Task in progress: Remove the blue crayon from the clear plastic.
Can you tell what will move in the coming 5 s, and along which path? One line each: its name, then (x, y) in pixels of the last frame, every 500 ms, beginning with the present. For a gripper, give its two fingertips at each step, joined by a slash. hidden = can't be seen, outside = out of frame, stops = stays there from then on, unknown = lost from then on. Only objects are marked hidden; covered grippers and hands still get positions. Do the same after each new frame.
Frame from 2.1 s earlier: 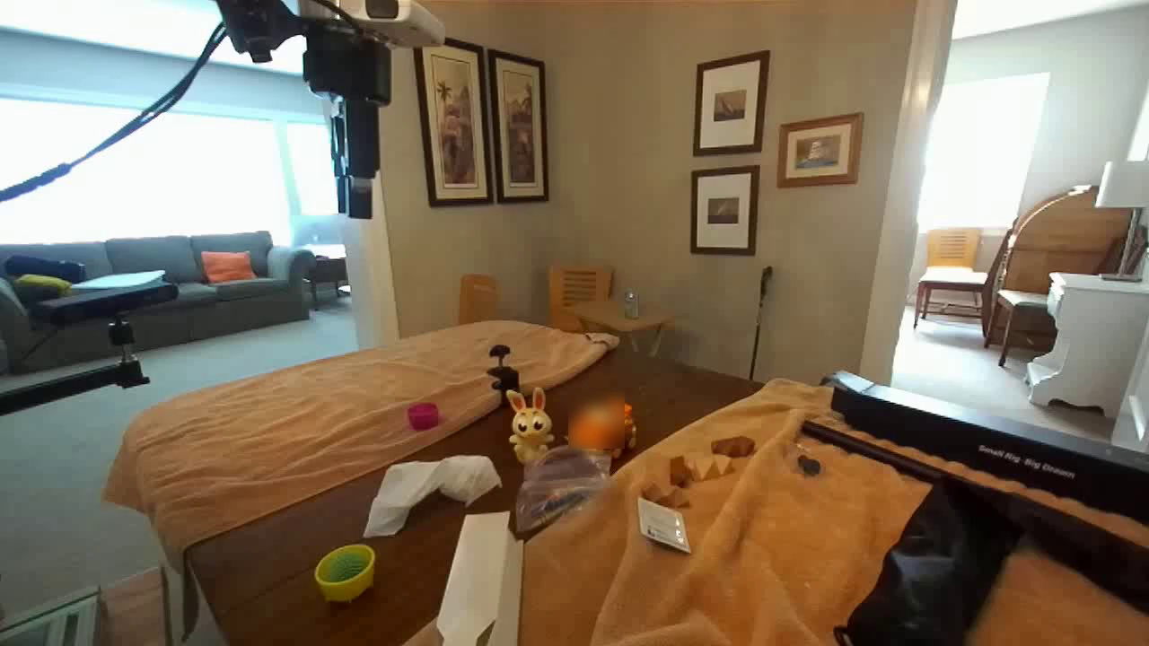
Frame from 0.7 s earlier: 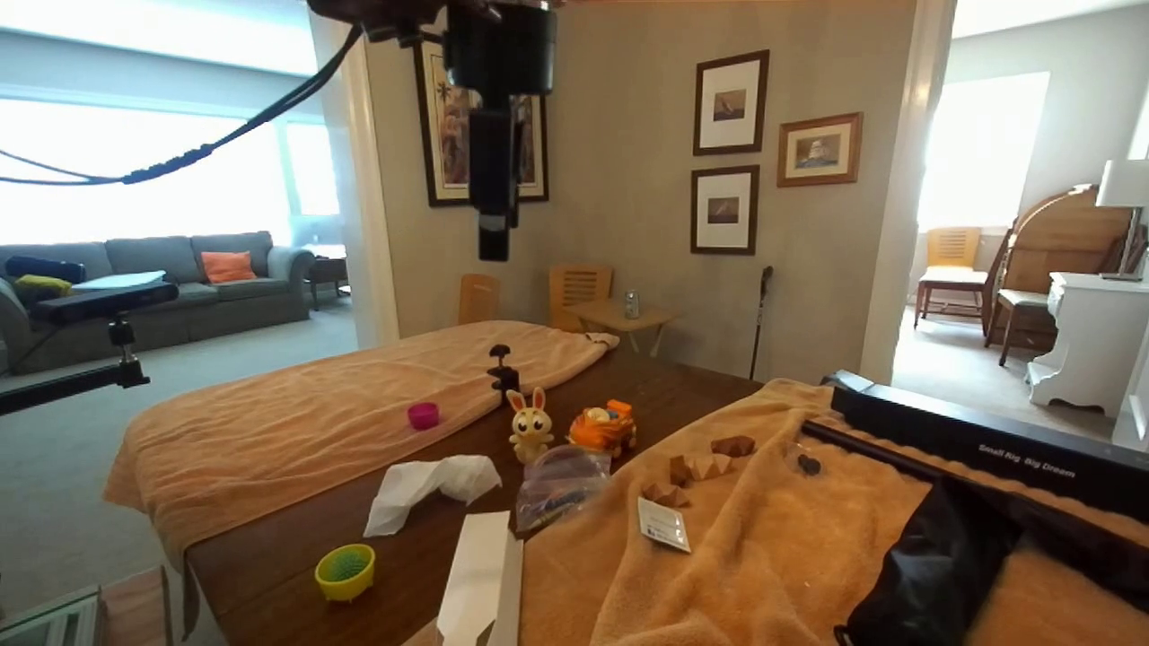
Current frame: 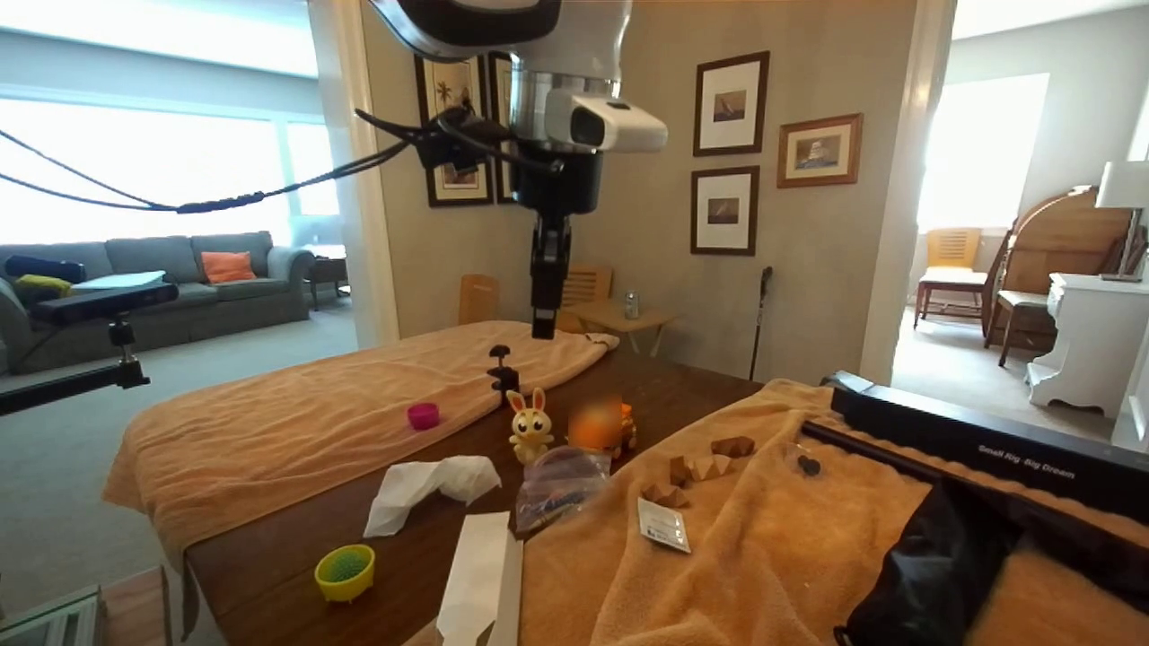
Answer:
gripper: (543, 338)/(544, 324) (535, 363)/(535, 363) (558, 404)/(558, 403) (559, 403)/(559, 402) (611, 424)/(611, 423) (608, 432)/(608, 432) (588, 434)/(588, 433) (573, 447)/(572, 447) (569, 461)/(568, 460) (563, 475)/(563, 475) (569, 481)/(569, 481)

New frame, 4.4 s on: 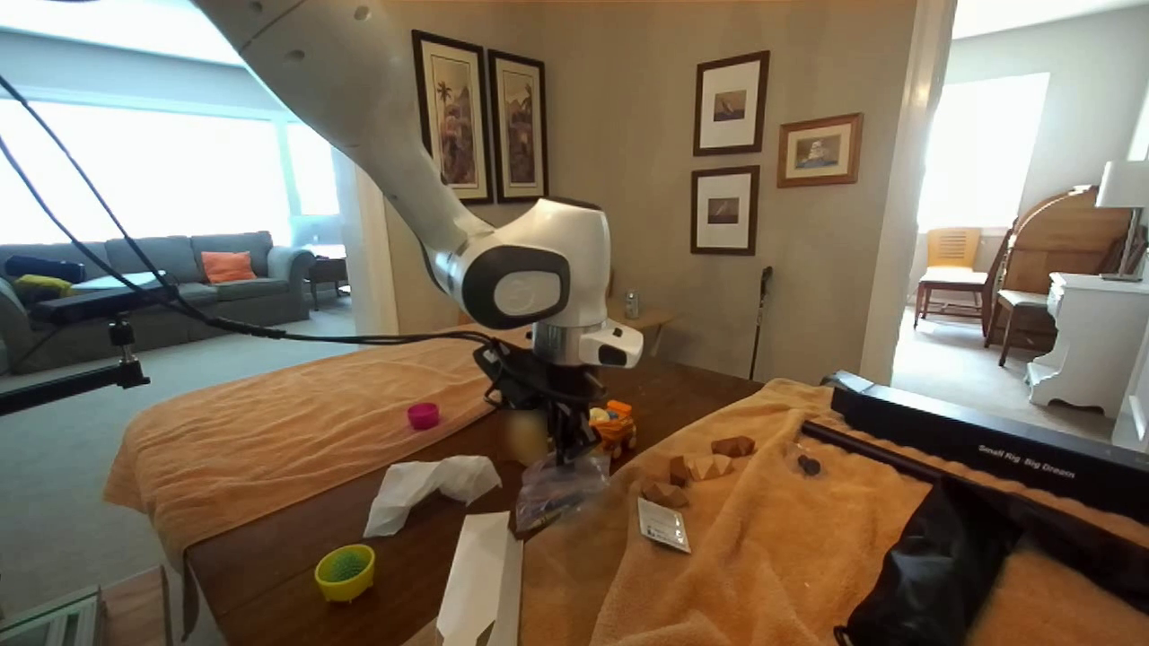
gripper: (564, 472)/(564, 472) (566, 481)/(566, 481) (573, 479)/(573, 479) (565, 479)/(565, 479) (562, 488)/(562, 488) (563, 493)/(562, 492) (574, 504)/(553, 484) (582, 505)/(545, 472) (575, 505)/(554, 486) (566, 498)/(565, 498) (568, 501)/(563, 496)

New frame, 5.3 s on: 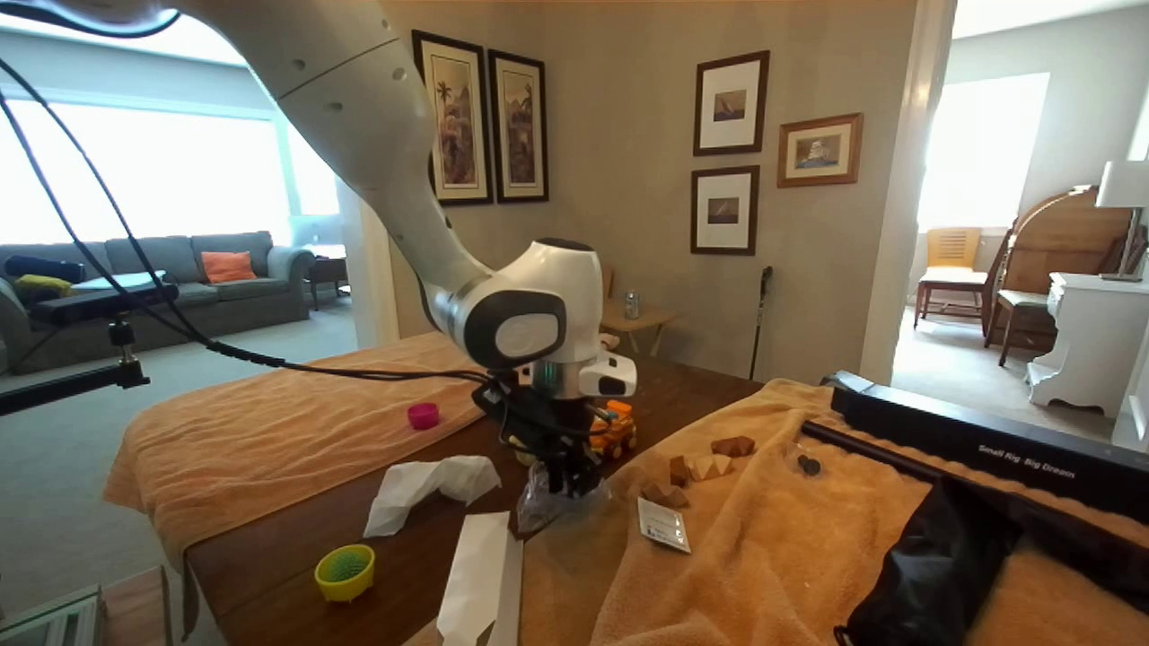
clear plastic bag: (560, 495) (560, 497) (560, 499) (561, 498) (562, 496) (562, 491) (561, 483) (555, 465) (550, 464) (553, 479) (553, 479)
blue crayon: (555, 499) (555, 501) (555, 502) (556, 502) (557, 502) (557, 498) (556, 489) (551, 470) (547, 470) (551, 484) (551, 484)
gripper: (573, 507)/(556, 492) (582, 513)/(546, 482) (580, 517)/(548, 489) (576, 516)/(555, 498) (572, 506)/(565, 501) (570, 504)/(566, 501) (567, 487)/(562, 484) (564, 463)/(559, 461) (554, 460)/(549, 458) (560, 464)/(539, 453) (570, 465)/(532, 446)

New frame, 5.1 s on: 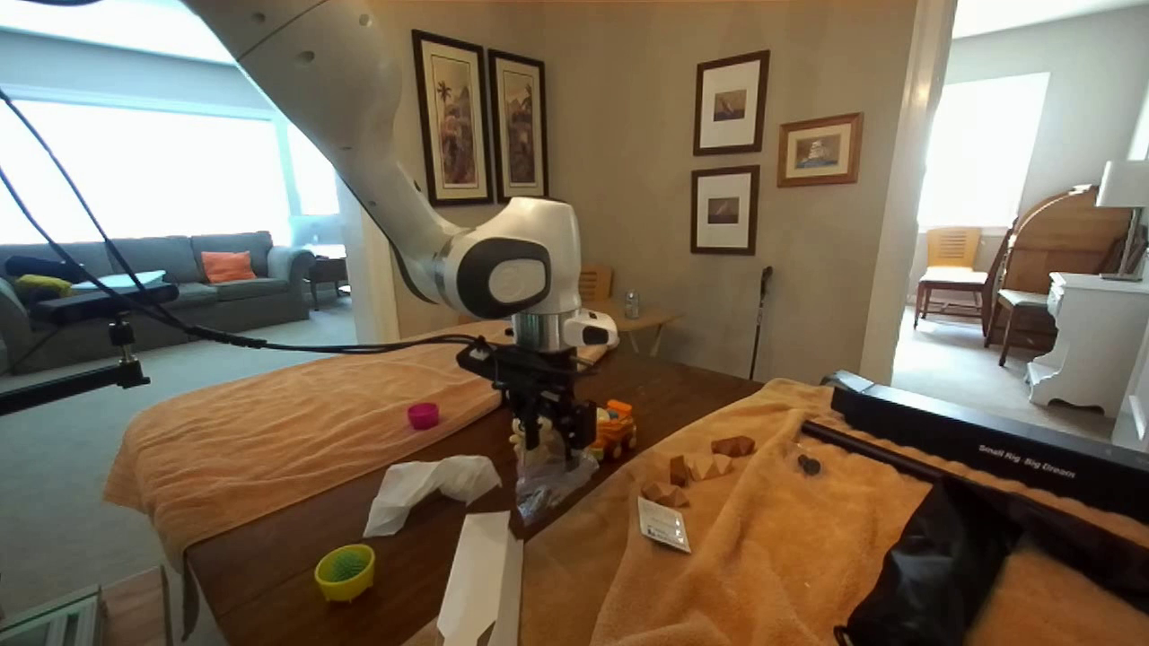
gripper: (570, 467)/(534, 448) (574, 481)/(537, 460) (565, 489)/(549, 479) (568, 490)/(551, 480) (573, 490)/(557, 480) (580, 488)/(559, 474) (577, 482)/(565, 473) (579, 481)/(561, 467) (572, 479)/(559, 468) stops

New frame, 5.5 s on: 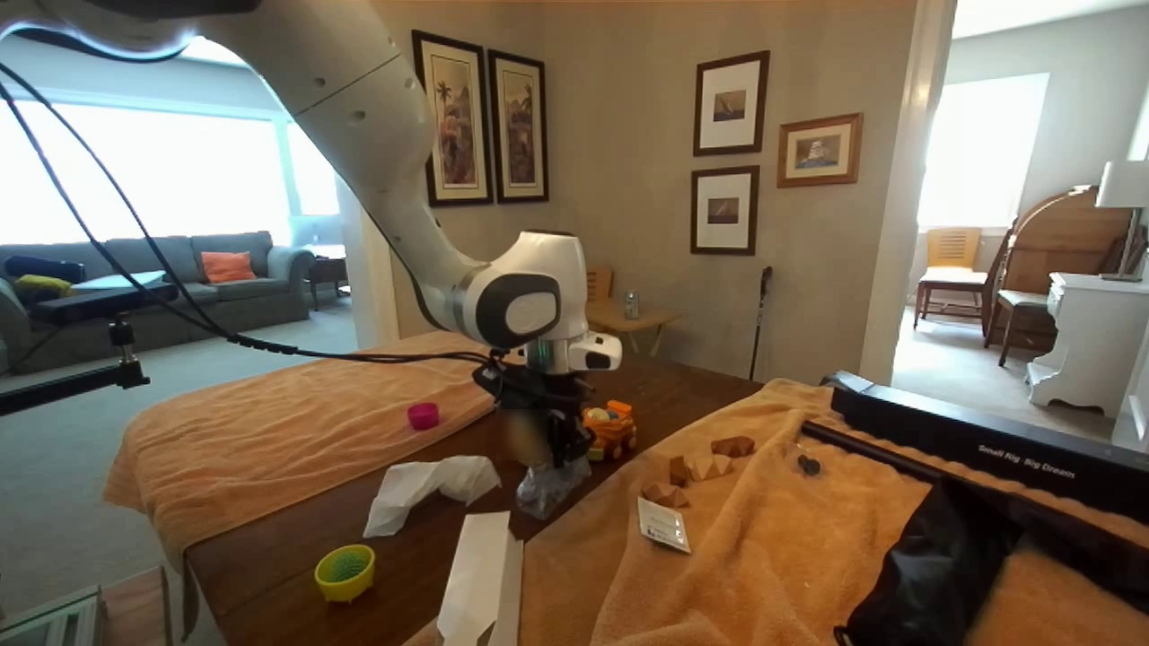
clear plastic bag: (551, 483) (542, 475) (533, 468) stops
blue crayon: (544, 481) (539, 464) (534, 448) (522, 423) (507, 392) (492, 362) (482, 373) (476, 405) (478, 423) (485, 432) (493, 440)
gripper: (565, 477)/(562, 474) (550, 442)/(546, 440) (542, 433)/(538, 431) (558, 419)/(554, 418) (565, 403)/(560, 403) (527, 349)/(523, 348) (492, 354)/(489, 353) (491, 397)/(487, 395) (493, 423)/(490, 421) (500, 424)/(497, 422) (508, 419)/(503, 416)

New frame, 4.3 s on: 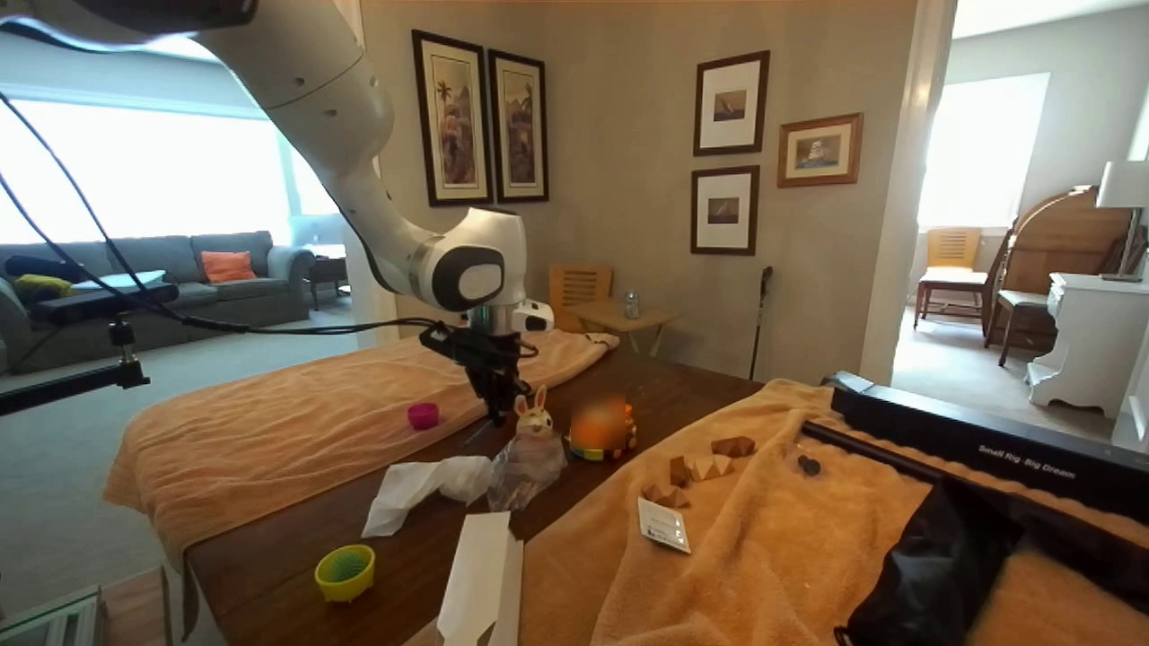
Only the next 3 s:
blue crayon: (483, 429) (491, 437) (498, 446) stops
gripper: (499, 425)/(495, 423) (504, 420)/(501, 418) (520, 418)/(501, 409) (532, 399)/(496, 385) (546, 312)/(509, 307) (548, 295)/(512, 289) (532, 320)/(498, 307)

